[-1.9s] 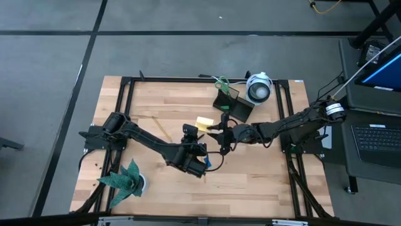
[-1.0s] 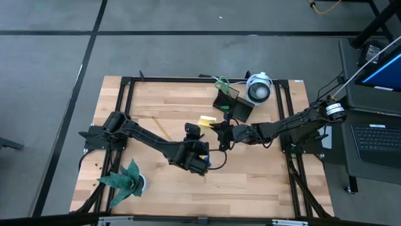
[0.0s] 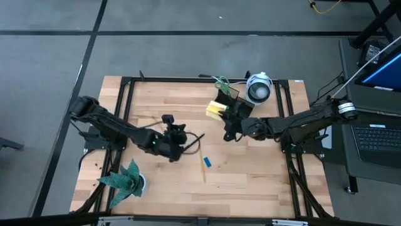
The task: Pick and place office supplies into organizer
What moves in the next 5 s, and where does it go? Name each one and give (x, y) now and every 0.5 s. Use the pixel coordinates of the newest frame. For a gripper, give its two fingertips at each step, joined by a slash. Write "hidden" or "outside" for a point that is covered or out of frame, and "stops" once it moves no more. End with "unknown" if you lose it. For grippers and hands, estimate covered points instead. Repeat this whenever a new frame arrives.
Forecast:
yellow sticky note pad: (216, 110) (230, 108) (237, 108) (241, 109) stops
robot's left gripper: (186, 125)/(186, 125) (186, 123)/(186, 124) (186, 121)/(186, 121) (187, 121)/(187, 121) (187, 121)/(187, 121) (188, 121)/(188, 121) (188, 121)/(188, 121) (189, 124)/(189, 125) (185, 125)/(185, 128) (174, 124)/(174, 128) (163, 126)/(162, 130)
robot's right gripper: (218, 113)/(219, 112) (232, 107)/(233, 107) (239, 113)/(240, 112) (242, 110)/(243, 110) (243, 112)/(243, 111) (241, 114)/(244, 109) (239, 112)/(241, 107) (233, 107)/(235, 104) (228, 111)/(228, 111) (224, 115)/(224, 115) (222, 117)/(223, 117)

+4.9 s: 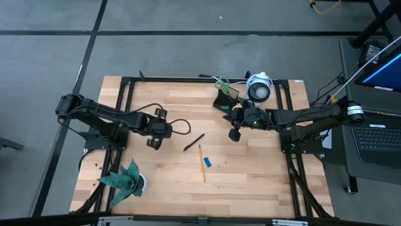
yellow pencil: (162, 129) (162, 129) (162, 129) (162, 128) (163, 127) (167, 122) (173, 117) (185, 116) (195, 117) stops
robot's left gripper: (166, 126)/(164, 130) (161, 127)/(159, 130) (157, 122)/(155, 125) (155, 122)/(154, 125) (155, 124)/(154, 126) (158, 122)/(158, 122) (165, 115)/(165, 115) (176, 115)/(176, 116) (185, 115)/(185, 116) (188, 118)/(188, 119) (188, 118)/(188, 119)
robot's right gripper: (223, 118)/(223, 117) (221, 118)/(221, 117) (221, 118)/(221, 117) (221, 118)/(221, 118) (221, 118)/(221, 118) (221, 118)/(221, 118) (218, 119)/(218, 119) (212, 122)/(212, 121) (206, 129)/(205, 124) (202, 124)/(202, 120) (201, 119)/(201, 115)

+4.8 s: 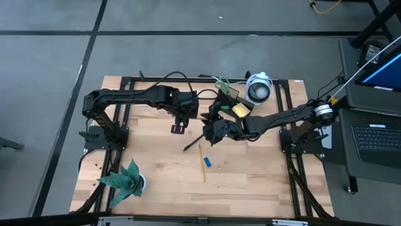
yellow pencil: (197, 118) (197, 118) (197, 118) (209, 112) (223, 106) hidden hidden hidden hidden hidden hidden
robot's left gripper: (188, 118)/(188, 119) (188, 118)/(188, 118) (187, 117)/(187, 118) (180, 110)/(179, 113) (186, 111)/(186, 113) (185, 109)/(185, 110) stops
robot's right gripper: (202, 120)/(201, 115) (201, 119)/(201, 116) (202, 119)/(202, 117) (211, 113)/(211, 111) (227, 108)/(227, 106) (241, 95)/(241, 94) (244, 92)/(244, 90) (241, 97)/(240, 95) (236, 94)/(236, 92) (236, 94)/(236, 90) (239, 88)/(239, 87)

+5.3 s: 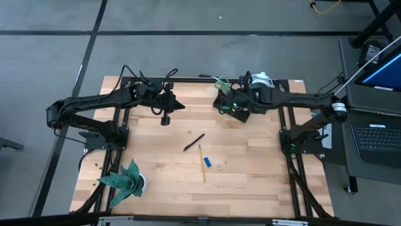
robot's left gripper: (185, 107)/(185, 108) (182, 106)/(182, 109) (184, 119)/(182, 123) (187, 125)/(185, 128) (190, 129)/(188, 132) (190, 131)/(188, 134) (190, 132)/(188, 135) (189, 133)/(187, 136) (188, 134)/(187, 136) (193, 128)/(191, 130) (197, 117)/(197, 119)
robot's right gripper: (236, 93)/(236, 93) (230, 116)/(230, 116) (222, 137)/(222, 137) (220, 137)/(220, 137) (220, 139)/(220, 138) (220, 139)/(220, 139) (220, 139)/(220, 139) (220, 141)/(220, 141) (220, 141)/(220, 141) (219, 141)/(220, 140) (216, 133)/(216, 131)

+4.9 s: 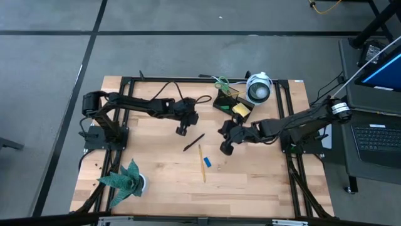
small paper clip: hidden hidden (207, 116) (210, 116) (212, 116) (212, 116) (212, 116) (213, 116) (220, 112) (224, 110) (225, 107)
robot's left gripper: (197, 119)/(196, 121) (199, 115)/(199, 117) (207, 115)/(207, 117) (210, 115)/(210, 117) (211, 115)/(211, 117) (211, 115)/(211, 117) (211, 115)/(211, 118) (209, 110)/(208, 114) (208, 114)/(208, 118) stops
robot's right gripper: (218, 133)/(218, 132) (215, 126)/(217, 123) (215, 121)/(217, 119) (212, 119)/(214, 116) (212, 118)/(214, 116) (212, 118)/(213, 116) (212, 117)/(213, 117) (213, 115)/(213, 115) (223, 106)/(223, 106) (226, 106)/(226, 106) (226, 106)/(227, 105)

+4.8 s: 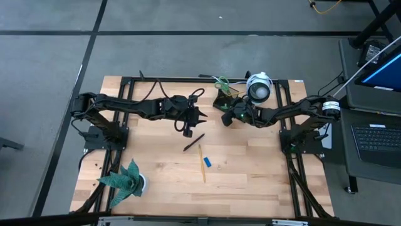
black pen: (194, 142) (194, 142) (194, 142) (194, 142) (194, 142) (194, 142) (195, 138) (195, 135) stops
robot's left gripper: (207, 117)/(207, 120) (206, 117)/(206, 121) (194, 127)/(194, 131) (190, 140)/(191, 144) (191, 145)/(192, 148) (193, 145)/(194, 148) (193, 140)/(194, 144) (192, 137)/(193, 140) (192, 135)/(192, 139) (190, 133)/(191, 138) (188, 135)/(189, 139)
robot's right gripper: (226, 106)/(227, 106) (223, 106)/(225, 104) (218, 106)/(218, 106) (215, 115)/(215, 115) stops

